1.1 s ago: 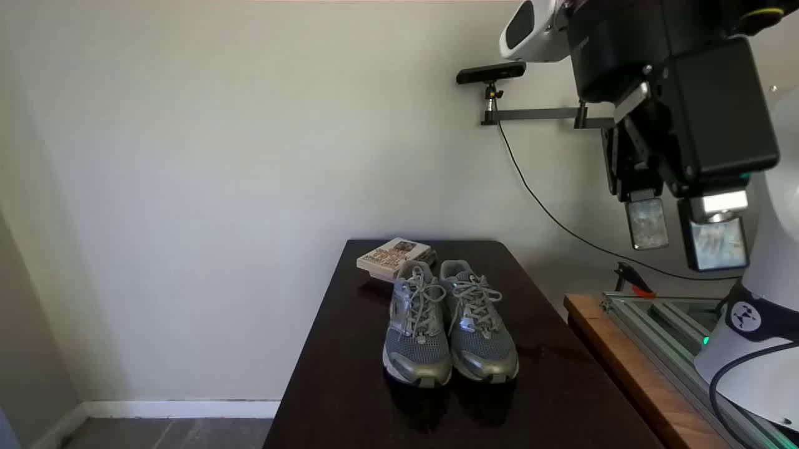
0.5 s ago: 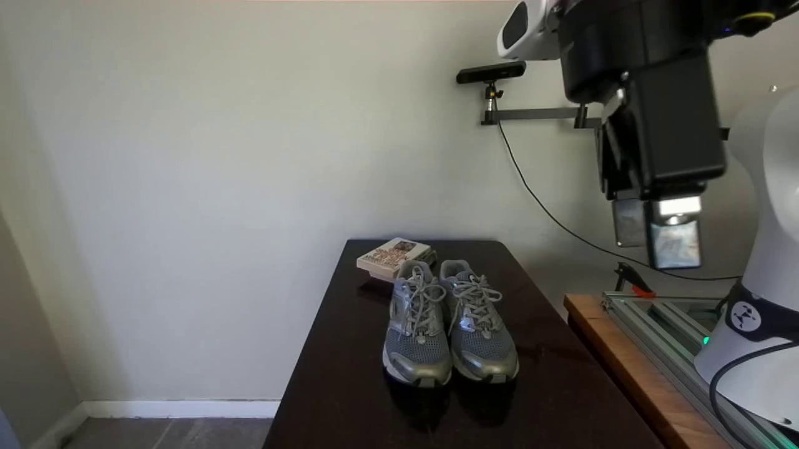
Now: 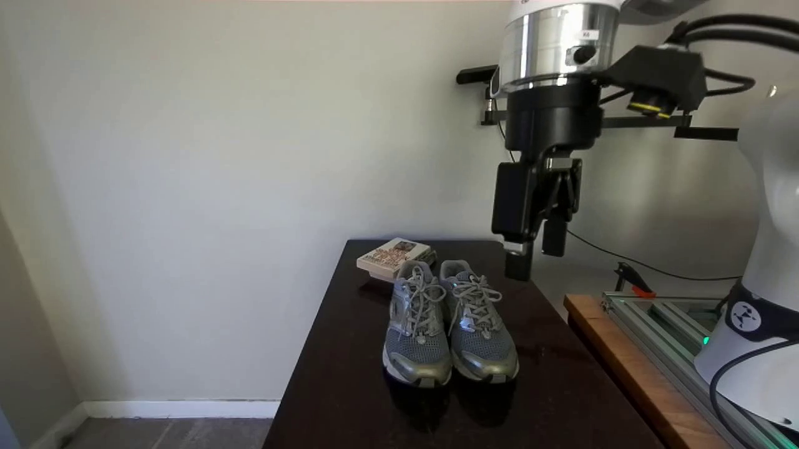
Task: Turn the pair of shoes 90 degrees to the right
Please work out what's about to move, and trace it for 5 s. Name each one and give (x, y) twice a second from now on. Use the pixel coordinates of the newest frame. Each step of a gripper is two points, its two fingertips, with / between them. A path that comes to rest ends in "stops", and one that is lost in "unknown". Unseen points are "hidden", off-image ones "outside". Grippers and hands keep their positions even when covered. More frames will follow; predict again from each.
gray running shoe: (417, 328) (417, 328) (417, 328) (417, 328) (417, 328) (417, 328) (417, 328) (417, 328) (417, 330) (412, 352) (417, 366)
gray running shoe: (477, 326) (477, 326) (477, 326) (477, 326) (477, 326) (477, 326) (477, 326) (477, 326) (477, 326) (476, 346) (490, 359)
gripper: (549, 253)/(517, 275) (519, 234)/(467, 243) (504, 236)/(456, 246) (494, 238)/(454, 253) (487, 244)/(445, 253) (480, 260)/(439, 266) (468, 266)/(427, 268) (463, 284)/(422, 284) (451, 289)/(416, 289) (435, 309)/(419, 308) (436, 322)/(427, 321)

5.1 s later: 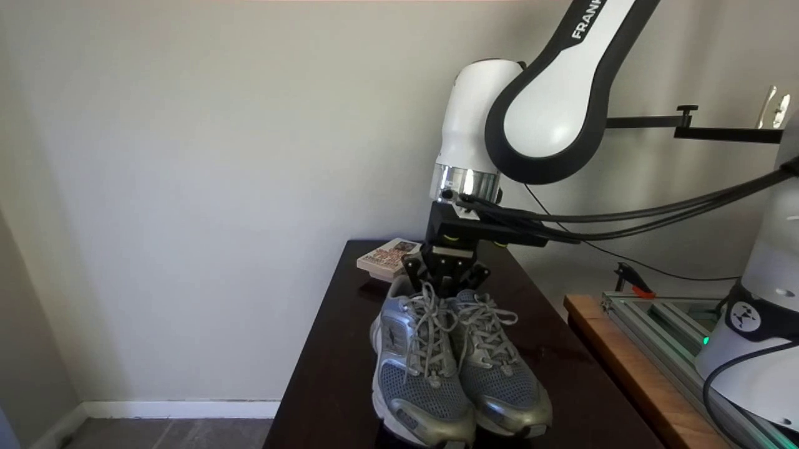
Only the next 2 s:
gray running shoe: (418, 368) (438, 330) (448, 312) (431, 309) (419, 296)
gray running shoe: (492, 360) (515, 324) (528, 308) (506, 314) (483, 309)
gripper: (438, 319)/(428, 319) (461, 277)/(452, 276) (468, 272)/(458, 271) (474, 277)/(464, 276) (477, 276)/(469, 273)

